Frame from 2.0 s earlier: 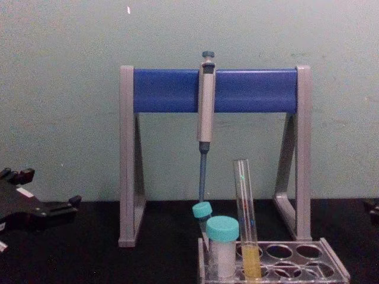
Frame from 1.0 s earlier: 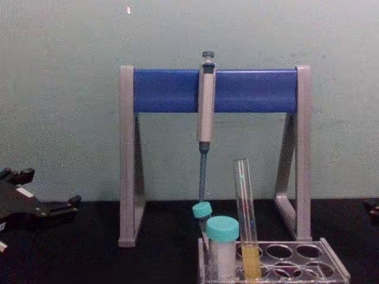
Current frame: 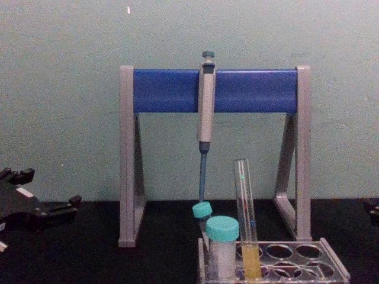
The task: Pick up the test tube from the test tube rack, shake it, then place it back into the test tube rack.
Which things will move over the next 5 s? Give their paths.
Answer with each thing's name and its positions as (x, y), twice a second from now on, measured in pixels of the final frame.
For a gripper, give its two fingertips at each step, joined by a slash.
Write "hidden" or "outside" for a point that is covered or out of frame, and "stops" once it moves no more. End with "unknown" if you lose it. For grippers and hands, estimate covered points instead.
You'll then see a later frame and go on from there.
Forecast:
robot's right gripper: (368, 203)/outside (369, 203)/outside (356, 209)/outside (317, 225)/(356, 204) (266, 209)/(303, 188) (229, 204)/(267, 184) (218, 212)/(255, 193) (216, 214)/(253, 194) (220, 210)/(248, 195) (231, 205)/(242, 199) (232, 204)/(241, 200)

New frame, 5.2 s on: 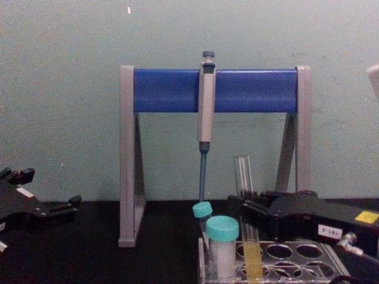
glass test tube with yellow liquid: (249, 225) (255, 213) (266, 184) (271, 143) (276, 124) (291, 132) (298, 150) (276, 147) (276, 136) (291, 139) (307, 147)
robot's right gripper: (232, 201)/(241, 196) (239, 190)/(248, 186) (253, 151)/(263, 147) (262, 103)/(272, 99) (262, 92)/(272, 89) (282, 97)/(292, 94) (288, 120)/(298, 115) (257, 113)/(266, 110) (268, 104)/(278, 101) (273, 103)/(283, 100) (286, 102)/(296, 98)

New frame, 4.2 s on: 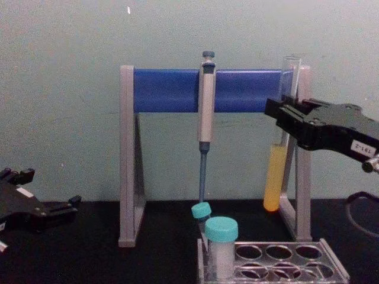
glass test tube with yellow liquid: (281, 134) (297, 142) (313, 151) (304, 156) (275, 150) (276, 137) (285, 136) (297, 149) (299, 163) (291, 153) (283, 144)
robot's right gripper: (271, 103)/(281, 100) (276, 103)/(287, 99) (299, 106)/(309, 102) (289, 132)/(300, 127) (255, 111)/(265, 108) (268, 107)/(278, 103) (270, 105)/(280, 102) (293, 114)/(304, 109) (267, 136)/(276, 131) (255, 113)/(265, 110) (267, 110)/(277, 107)

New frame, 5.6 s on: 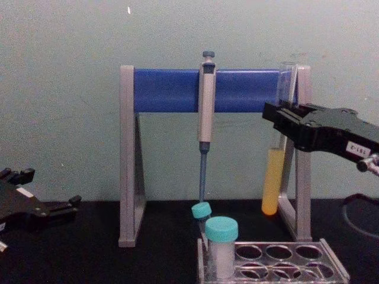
glass test tube with yellow liquid: (278, 138) (281, 137) (280, 142) (277, 163) (271, 180) (266, 190) (261, 200) (256, 212) (256, 222) (257, 225) (256, 227)
robot's right gripper: (269, 108)/(279, 105) (271, 106)/(281, 104) (269, 108)/(278, 106) (266, 131)/(274, 127) (256, 144)/(264, 140) (251, 151)/(260, 146) (247, 159)/(256, 154) (242, 180)/(251, 175) (243, 195)/(252, 190) (244, 202)/(252, 197) (243, 203)/(252, 199)

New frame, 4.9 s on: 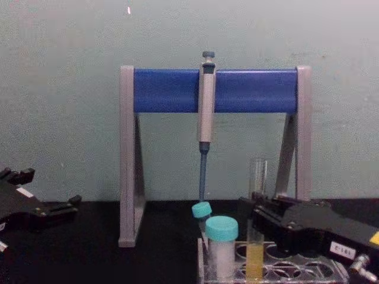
glass test tube with yellow liquid: (256, 227) (255, 227) (246, 228) (253, 227) (248, 227) stops
robot's right gripper: (243, 203)/(252, 199) (241, 204)/(252, 198) (231, 208)/(258, 193) (227, 211)/(264, 191) (227, 209)/(263, 189) (245, 133)/(284, 117) (333, 129)/outside (353, 219)/outside (354, 244)/outside (353, 241)/outside (353, 240)/outside

